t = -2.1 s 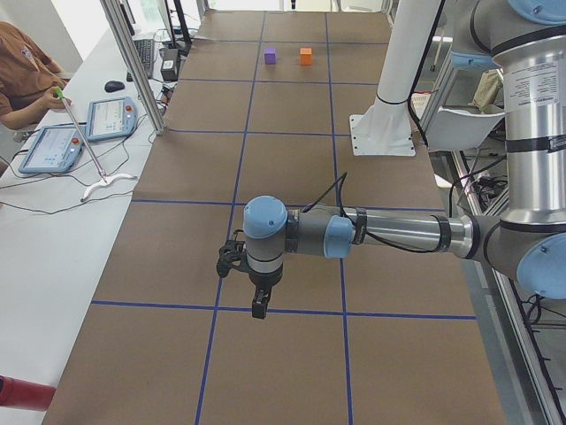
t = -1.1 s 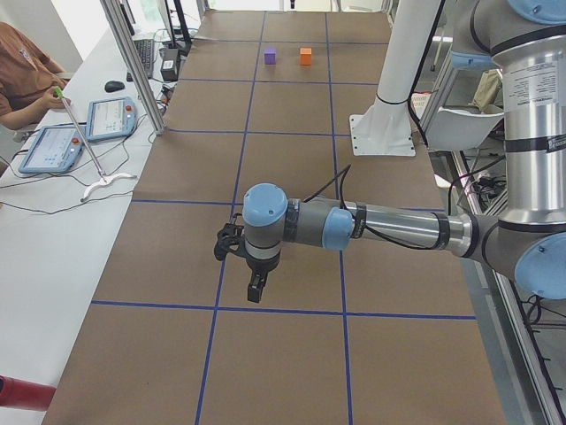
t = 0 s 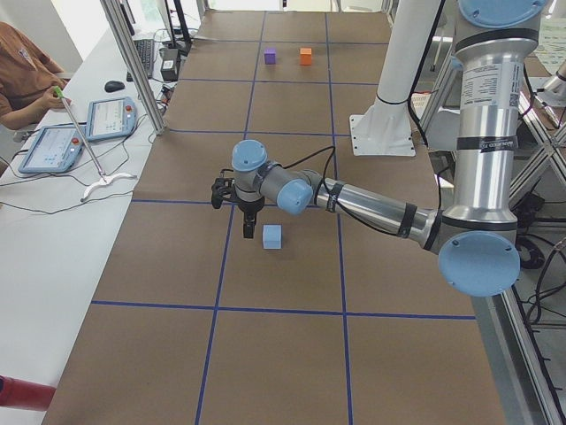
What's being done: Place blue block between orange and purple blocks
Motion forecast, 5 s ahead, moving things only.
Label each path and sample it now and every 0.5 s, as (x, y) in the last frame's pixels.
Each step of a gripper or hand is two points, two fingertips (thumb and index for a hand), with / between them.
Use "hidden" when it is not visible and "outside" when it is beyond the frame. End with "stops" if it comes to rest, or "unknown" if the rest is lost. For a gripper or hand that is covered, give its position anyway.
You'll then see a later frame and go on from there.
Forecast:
light blue block: (272, 236) (272, 236) (272, 236) (272, 236) (272, 236) (272, 235) (272, 212) (271, 182) (268, 155) (269, 138) (270, 123)
hand (person's right) on the left: (60, 91)/(70, 102) (40, 64)/(46, 68) (20, 37)/(22, 34) (7, 19)/(6, 12) outside (34, 50)/(38, 58) outside outside outside outside outside
robot's left gripper: (250, 236)/(254, 212) (260, 236)/(260, 214) (263, 245)/(264, 224) (263, 251)/(264, 229) (264, 249)/(266, 228) (272, 246)/(272, 228) (276, 237)/(276, 223) (271, 190)/(271, 178) (269, 146)/(269, 135) (271, 126)/(271, 117) (271, 130)/(271, 121)

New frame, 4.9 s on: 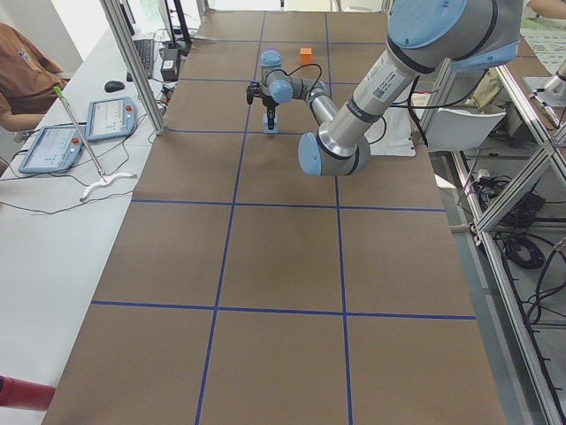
robot's left gripper: (271, 130)/(271, 121) (270, 132)/(270, 123) (269, 134)/(270, 125) (268, 135)/(268, 122) (261, 134)/(262, 120) (254, 140)/(257, 126) (249, 158)/(254, 142) (243, 185)/(251, 167) (239, 202)/(248, 182) (238, 205)/(246, 185) (237, 206)/(245, 186)
robot's right gripper: (281, 7)/(280, 2) (281, 7)/(280, 1) (281, 7)/(280, 1) (281, 6)/(280, 1) outside outside (257, 0)/outside (260, 31)/(262, 23) (264, 73)/(265, 62) (265, 110)/(265, 97) (267, 124)/(267, 111)

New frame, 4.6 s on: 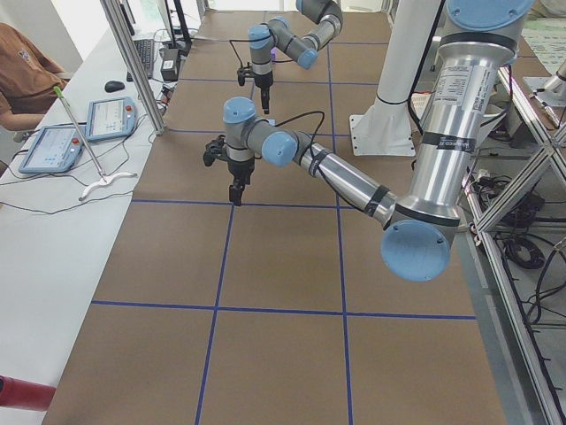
light blue block: (268, 129) (268, 129) (268, 129) (268, 129) (267, 128) (268, 125) (277, 94) (288, 72) (299, 52) (306, 36) (298, 36)
robot's right gripper: (265, 112)/(265, 100) (267, 125)/(267, 111) (267, 129)/(266, 116) (266, 131)/(265, 118) (265, 132)/(264, 121) (265, 128)/(265, 119) (274, 96)/(274, 87) (285, 58)/(284, 49) (298, 42)/(296, 35) (307, 38)/(305, 31) (303, 40)/(301, 34)

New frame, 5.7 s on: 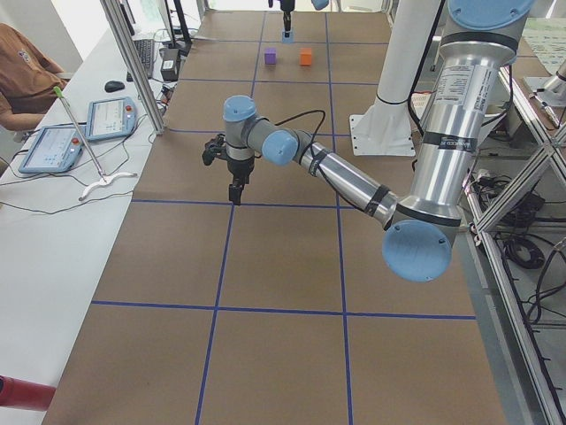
light blue block: (287, 35) (285, 40) (284, 45) (285, 49) (286, 52) (287, 54) stops
robot's left gripper: (237, 204)/(245, 185) (237, 205)/(245, 185) (237, 204)/(245, 185) (237, 204)/(245, 185) (237, 204)/(245, 184) (237, 204)/(245, 184) (237, 204)/(245, 184) (237, 203)/(245, 183) (237, 202)/(245, 183) (239, 205)/(247, 185) (233, 231)/(245, 209)
robot's right gripper: (285, 37)/(284, 32) (279, 43)/(278, 38) (280, 47)/(279, 42) (282, 49)/(281, 44) (284, 52)/(283, 47) (286, 56)/(284, 50) (286, 57)/(285, 52) (286, 58)/(285, 52) (286, 57)/(284, 48) (284, 46)/(283, 37) (283, 27)/(282, 19)

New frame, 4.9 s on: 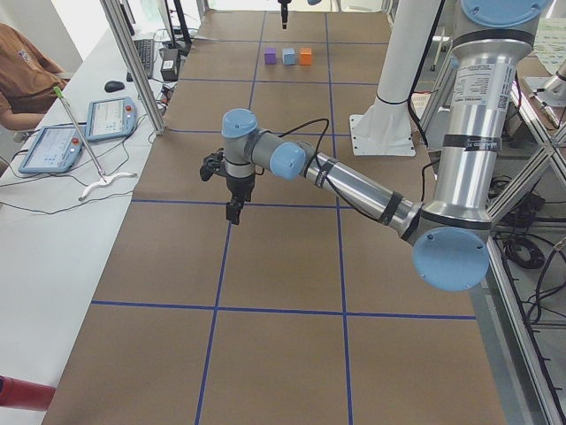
robot's left gripper: (235, 226)/(246, 205) (227, 285)/(243, 257) (231, 306)/(246, 277) (232, 312)/(246, 282) stops
robot's right gripper: (283, 29)/(282, 21) (284, 16)/(284, 10) (286, 12)/(287, 6) (289, 12)/(290, 6) (290, 12)/(293, 8) (292, 11)/(294, 6) (293, 0)/outside stops

